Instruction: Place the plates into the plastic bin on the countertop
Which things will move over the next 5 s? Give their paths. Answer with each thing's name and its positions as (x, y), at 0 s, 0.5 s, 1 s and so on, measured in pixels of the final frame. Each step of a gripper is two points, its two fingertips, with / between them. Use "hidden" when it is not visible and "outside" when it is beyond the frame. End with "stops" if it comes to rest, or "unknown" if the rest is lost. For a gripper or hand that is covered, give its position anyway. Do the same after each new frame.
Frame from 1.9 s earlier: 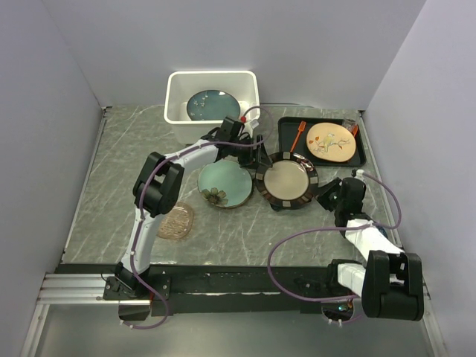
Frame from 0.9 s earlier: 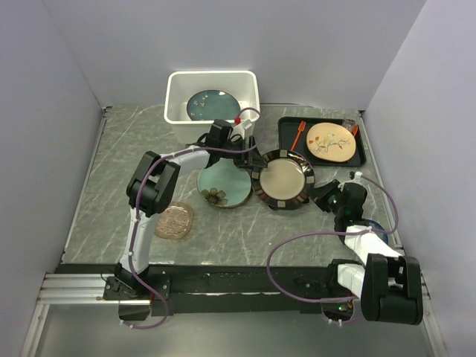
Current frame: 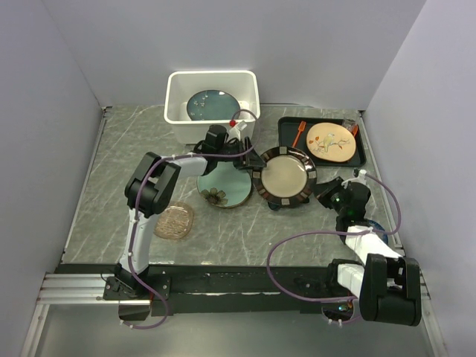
cream plate with dark striped rim: (284, 176) (279, 175) (258, 183) (251, 184) (248, 184) (248, 184) (244, 179) (236, 168) (231, 155) (231, 141) (229, 124)
robot's left gripper: (263, 169)/(268, 166) (258, 165)/(263, 164) (234, 179)/(239, 179) (227, 182)/(232, 182) (223, 187)/(229, 186) (229, 178)/(229, 178) (225, 174)/(225, 174) (215, 168)/(215, 168) (209, 151)/(209, 151) (208, 138)/(208, 138) (207, 120)/(207, 120)
robot's right gripper: (310, 185)/(311, 186) (305, 188)/(305, 188) (284, 190)/(285, 191) (279, 189)/(279, 189) (274, 186)/(275, 187) (268, 190)/(274, 194) (264, 182)/(276, 188) (267, 176)/(280, 181) stops

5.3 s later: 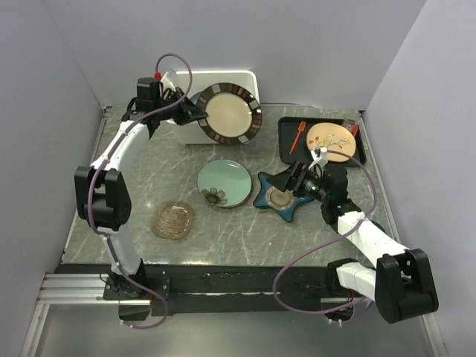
cream plate with dark striped rim: (228, 113) (223, 99) (218, 94) (214, 96) (214, 99) (215, 102) stops
robot's left gripper: (207, 114)/(207, 114) (201, 100)/(201, 100) (197, 96)/(197, 96) (196, 100)/(196, 100) (197, 104)/(197, 104) (194, 105)/(199, 95) (182, 96)/(192, 82) (177, 76)/(187, 62) (203, 111)/(216, 102) (231, 143)/(245, 139) (248, 175)/(262, 174)
robot's right gripper: (268, 178)/(281, 183) (267, 181)/(280, 185) (267, 181)/(279, 186) (266, 182)/(279, 187) (266, 182)/(278, 187) (265, 183)/(278, 188) (265, 184)/(278, 189) (265, 184)/(278, 189) (265, 184)/(278, 189) (274, 181)/(288, 188) (283, 183)/(296, 191)

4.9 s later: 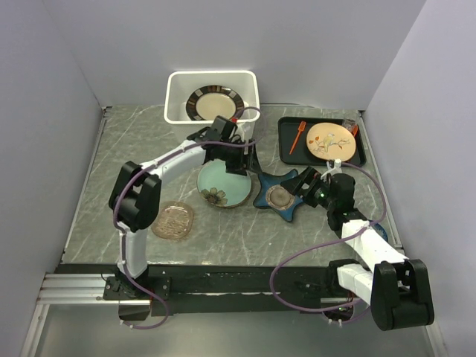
blue star-shaped dish: (280, 197) (280, 197) (280, 197) (280, 197) (281, 196) (279, 193) (273, 181) (264, 169) (247, 152) (231, 119) (223, 102)
robot's left gripper: (247, 174)/(261, 172) (253, 182)/(265, 182) (254, 195)/(265, 194) (258, 202)/(265, 202) (263, 203)/(264, 203) (261, 198)/(262, 198) (254, 188)/(255, 188) (246, 177)/(246, 177) (229, 165)/(230, 165) (212, 127)/(213, 127) (205, 120)/(205, 120)
robot's right gripper: (282, 182)/(296, 191) (284, 182)/(297, 192) (283, 183)/(297, 192) (283, 183)/(297, 192) (283, 183)/(297, 192) (284, 181)/(298, 190) (284, 180)/(298, 189) (285, 180)/(298, 189) (282, 181)/(296, 188) (266, 188)/(279, 194) (260, 188)/(274, 194)

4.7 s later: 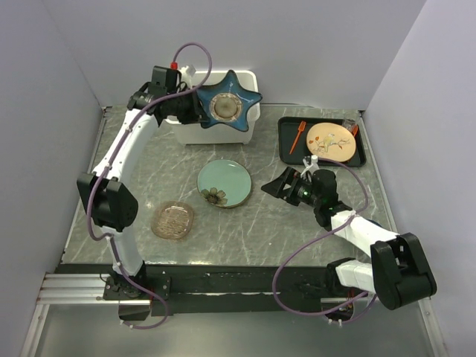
blue star-shaped dish: (226, 106) (222, 101) (218, 95) (214, 92) (214, 95) (213, 98) (213, 102) stops
robot's left gripper: (209, 120)/(209, 120) (205, 118)/(205, 117) (203, 110)/(203, 110) (203, 105)/(204, 105) (203, 110)/(203, 110) (203, 114)/(203, 114) (202, 115)/(206, 113) (194, 107)/(208, 98) (182, 82)/(201, 72) (191, 125)/(209, 116) (193, 151)/(211, 144)
robot's right gripper: (262, 187)/(276, 193) (260, 189)/(273, 195) (257, 191)/(270, 197) (256, 189)/(270, 195) (256, 190)/(270, 195) (256, 190)/(270, 196) (256, 191)/(270, 196) (256, 191)/(270, 197) (255, 188)/(268, 193) (249, 190)/(263, 195) (248, 189)/(258, 193)

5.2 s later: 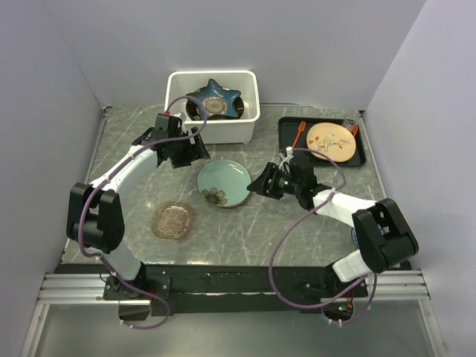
robot's left gripper: (191, 163)/(209, 156) (192, 173)/(207, 168) (193, 179)/(207, 174) (193, 179)/(207, 174) (192, 179)/(207, 174) (191, 184)/(206, 179) (191, 184)/(205, 179) (190, 180)/(203, 175) (192, 180)/(205, 176) (199, 184)/(211, 180) (202, 187)/(213, 183)
robot's right gripper: (247, 187)/(256, 191) (249, 190)/(256, 193) (248, 187)/(253, 189) (249, 186)/(253, 188) (248, 187)/(250, 188) (246, 184)/(247, 184) (249, 185)/(250, 185) (251, 183)/(251, 183) (254, 179)/(254, 179) (257, 184)/(257, 184) (257, 188)/(257, 188)

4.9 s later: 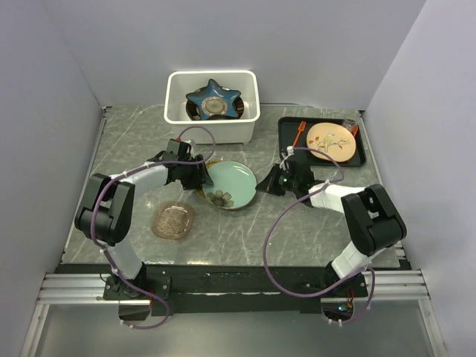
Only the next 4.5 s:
mint green flower plate: (229, 185) (232, 188) (240, 193) (244, 196) (242, 194) (233, 183) (227, 171) (223, 158) (224, 143) (225, 129)
robot's left gripper: (201, 187)/(212, 183) (208, 188)/(217, 184) (217, 186)/(221, 185) (223, 189)/(223, 189) (220, 186)/(220, 186) (211, 177)/(211, 177) (202, 164)/(202, 164) (200, 153)/(200, 153) (201, 138)/(201, 138) (200, 121)/(200, 121)
robot's right gripper: (257, 187)/(257, 187) (255, 191)/(255, 191) (254, 192)/(254, 192) (253, 192)/(254, 192) (254, 174)/(263, 178) (261, 178)/(271, 183) (260, 178)/(271, 184) (259, 178)/(272, 185) (259, 178)/(273, 185) (260, 182)/(273, 189)

